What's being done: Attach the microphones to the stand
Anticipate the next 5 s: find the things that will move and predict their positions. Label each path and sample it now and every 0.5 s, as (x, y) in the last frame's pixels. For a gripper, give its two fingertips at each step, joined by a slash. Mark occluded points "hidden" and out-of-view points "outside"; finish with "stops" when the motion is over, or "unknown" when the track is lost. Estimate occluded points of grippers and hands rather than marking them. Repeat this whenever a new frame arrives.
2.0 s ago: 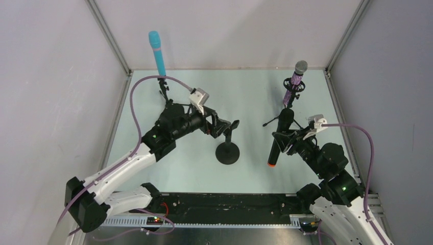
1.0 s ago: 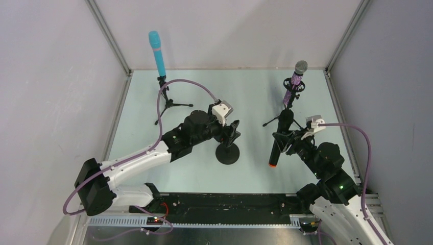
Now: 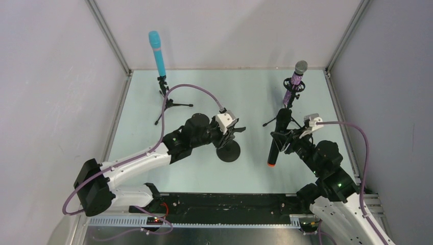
black microphone with orange end: (279, 137) (274, 133) (270, 129) (269, 130) (269, 131) (268, 132) (265, 132) (259, 132) (251, 133) (248, 133) (245, 133)
black round-base microphone stand: (229, 145) (229, 150) (229, 159) (228, 162) (228, 162) (228, 162) (228, 160) (229, 156) stops
robot's left gripper: (231, 131)/(235, 136) (232, 137)/(235, 144) (232, 146)/(234, 154) (231, 143)/(234, 160) (223, 135)/(229, 157) (223, 135)/(229, 158) (228, 136)/(233, 156) (230, 143)/(231, 148) stops
robot's right gripper: (272, 132)/(279, 129) (268, 129)/(274, 126) (262, 127)/(268, 121) (261, 130)/(267, 124) (261, 130)/(267, 124) (260, 130)/(265, 124) (259, 131)/(264, 125) (252, 132)/(256, 126) (243, 133)/(247, 126) (241, 133)/(246, 127) (238, 134)/(242, 127)

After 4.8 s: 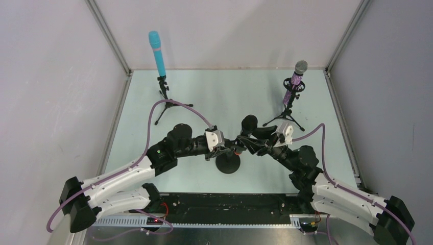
robot's left gripper: (230, 143)/(231, 148) (230, 144)/(231, 148) (228, 135)/(233, 157) (227, 134)/(233, 156) (223, 129)/(231, 151) (216, 125)/(226, 146) (209, 135)/(219, 154) (214, 140)/(221, 160) (223, 140)/(227, 159) (228, 143)/(230, 156) (230, 147)/(230, 149)
robot's right gripper: (238, 134)/(243, 127) (237, 134)/(242, 127) (237, 134)/(241, 127) (236, 134)/(241, 127) (233, 138)/(243, 124) (236, 140)/(247, 123) (239, 144)/(251, 128) stops

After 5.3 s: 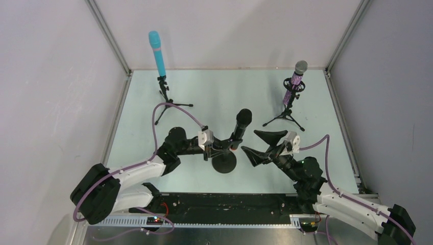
black microphone with orange end: (241, 128) (237, 126) (232, 121) (229, 111) (232, 114) (227, 111) (221, 110) (207, 105) (208, 101) (222, 95) (237, 88)
black round-base microphone stand: (225, 156) (223, 156) (224, 153) (229, 148) (229, 151) (227, 149) (223, 149) (216, 146) (216, 142) (217, 135) (223, 131)
robot's left gripper: (230, 147)/(230, 149) (227, 145)/(227, 148) (225, 142)/(225, 145) (225, 136)/(226, 139) (228, 139)/(228, 142) (223, 138)/(224, 141) (220, 136)/(220, 139) (206, 132)/(207, 136) (207, 129)/(208, 132) (216, 121)/(217, 123) (228, 117)/(230, 119)
robot's right gripper: (242, 145)/(253, 131) (238, 152)/(249, 137) (230, 161)/(238, 145) (224, 164)/(232, 147) (220, 160)/(230, 145) (216, 156)/(226, 143) (215, 153)/(224, 142) (212, 153)/(221, 141) (213, 153)/(224, 140) (217, 153)/(230, 138) (228, 151)/(243, 137)

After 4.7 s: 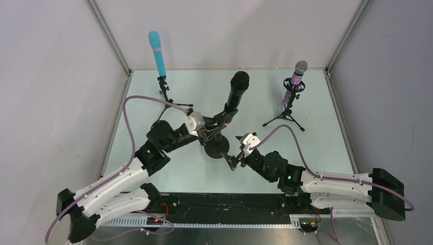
black microphone with orange end: (235, 95) (239, 81) (240, 63) (241, 56) (243, 57) (245, 56) stops
black round-base microphone stand: (219, 137) (226, 125) (233, 110) (235, 103) stops
robot's left gripper: (224, 120)/(225, 123) (231, 109)/(232, 111) (235, 88)/(236, 90) (236, 79)/(237, 81) (238, 81)/(239, 83) (235, 77)/(240, 82) (231, 71)/(243, 84) (228, 73)/(241, 87) (220, 89)/(232, 99) (209, 103)/(223, 110) (176, 106)/(196, 111)
robot's right gripper: (222, 152)/(236, 137) (233, 151)/(248, 137) (240, 152)/(256, 140) (240, 153)/(255, 141) (239, 155)/(255, 142) (238, 155)/(254, 142) (238, 155)/(253, 142) (238, 155)/(253, 142) (239, 152)/(254, 139) (240, 153)/(254, 140) (243, 147)/(258, 136)

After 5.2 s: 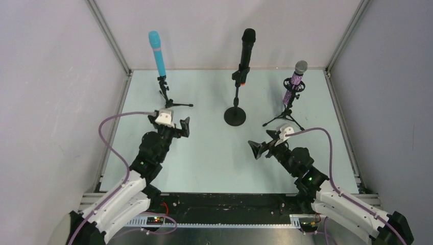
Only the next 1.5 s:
robot's left gripper: (167, 113)/(188, 117) (151, 130)/(172, 130) (145, 126)/(165, 125) (145, 124)/(164, 123)
robot's right gripper: (249, 140)/(266, 130) (284, 126)/(303, 126) stops

